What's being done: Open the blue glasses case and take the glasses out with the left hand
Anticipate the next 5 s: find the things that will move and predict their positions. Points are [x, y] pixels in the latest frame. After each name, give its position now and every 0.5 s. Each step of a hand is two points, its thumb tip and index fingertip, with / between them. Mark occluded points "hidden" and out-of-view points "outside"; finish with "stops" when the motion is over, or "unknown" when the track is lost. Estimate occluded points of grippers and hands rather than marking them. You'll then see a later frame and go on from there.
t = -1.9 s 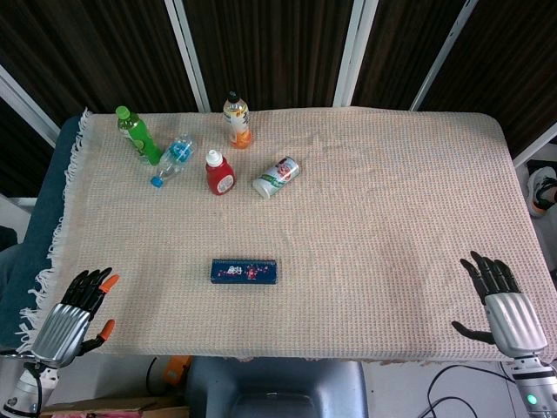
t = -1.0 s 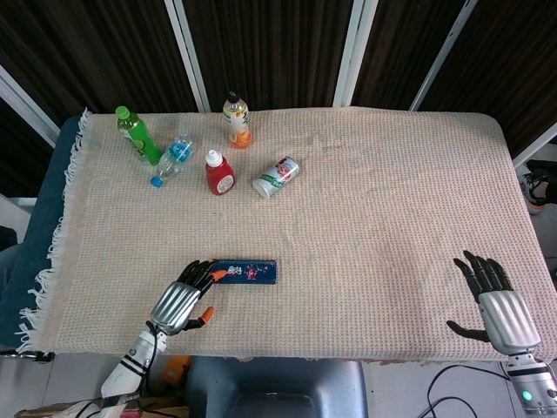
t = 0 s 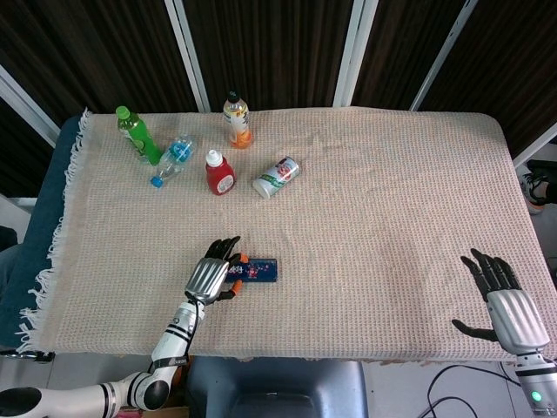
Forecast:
blue glasses case: [245, 270] [244, 271] [245, 270] [247, 266] [249, 259] [249, 259] [241, 261] [220, 264] [203, 275] [201, 292] [218, 303]
wire-frame glasses: hidden hidden hidden [245, 273] [245, 273] [245, 273] [237, 275] [218, 278] [209, 285] [213, 294] [231, 300]
left hand: [239, 281]/[246, 259] [238, 282]/[246, 261] [241, 268]/[248, 254] [240, 254]/[246, 237] [232, 255]/[239, 235] [220, 273]/[230, 265] [203, 278]/[213, 273] [181, 280]/[190, 278] [176, 300]/[184, 297] [194, 324]/[203, 319] [220, 335]/[232, 328]
right hand: [453, 320]/[461, 257] [453, 320]/[463, 257] [455, 320]/[466, 256] [456, 320]/[467, 256] [454, 322]/[463, 257] [450, 323]/[458, 259] [449, 323]/[456, 259] [449, 323]/[456, 259] [450, 323]/[459, 259] [453, 324]/[464, 259] [460, 323]/[473, 258]

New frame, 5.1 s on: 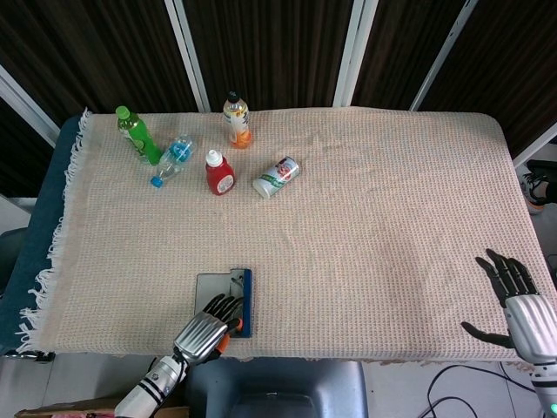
blue glasses case: [224, 304] [230, 307] [234, 312] [234, 312] [232, 312] [227, 312] [226, 315] [225, 315] [225, 318] [223, 328] [221, 330]
wire-frame glasses: [237, 300] [245, 302] [248, 306] [248, 306] [246, 305] [239, 302] [237, 303] [236, 303] [234, 305] [226, 312] [224, 313]
left hand: [227, 337]/[239, 328] [240, 328]/[254, 319] [249, 298]/[264, 287] [253, 275]/[264, 270] [244, 272]/[253, 271] [223, 269]/[230, 269] [209, 272]/[217, 272] [214, 273]/[225, 272] [219, 279]/[229, 278] [204, 289]/[212, 290] [204, 297]/[214, 289]

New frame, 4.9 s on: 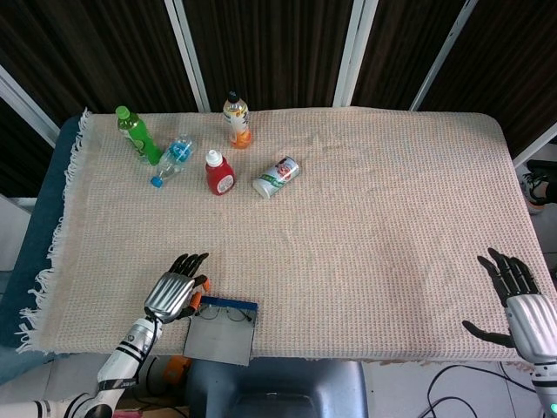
blue glasses case: [221, 330] [221, 330] [221, 330] [221, 330] [220, 332] [216, 332] [218, 326] [223, 297] [218, 276] [211, 266] [202, 251]
wire-frame glasses: [224, 313] [224, 313] [224, 313] [224, 313] [223, 315] [220, 316] [221, 311] [225, 284] [217, 282] [215, 293] [214, 300]
left hand: [198, 294]/[207, 289] [219, 304]/[231, 288] [222, 308]/[234, 291] [220, 309]/[231, 295] [220, 310]/[230, 299] [221, 310]/[230, 300] [222, 304]/[231, 294] [223, 278]/[231, 268] [215, 259]/[221, 248] [207, 250]/[212, 238] [196, 234]/[200, 222]

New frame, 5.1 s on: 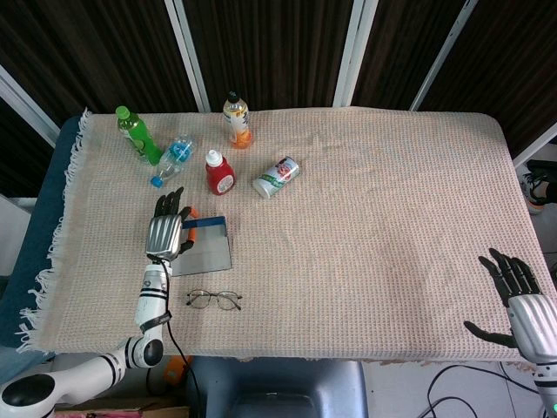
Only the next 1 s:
left hand: [192, 229]/[197, 217] [177, 236]/[174, 199] [130, 298]/[138, 254]
right hand: [465, 323]/[480, 257] [461, 323]/[474, 258] [450, 326]/[458, 261]

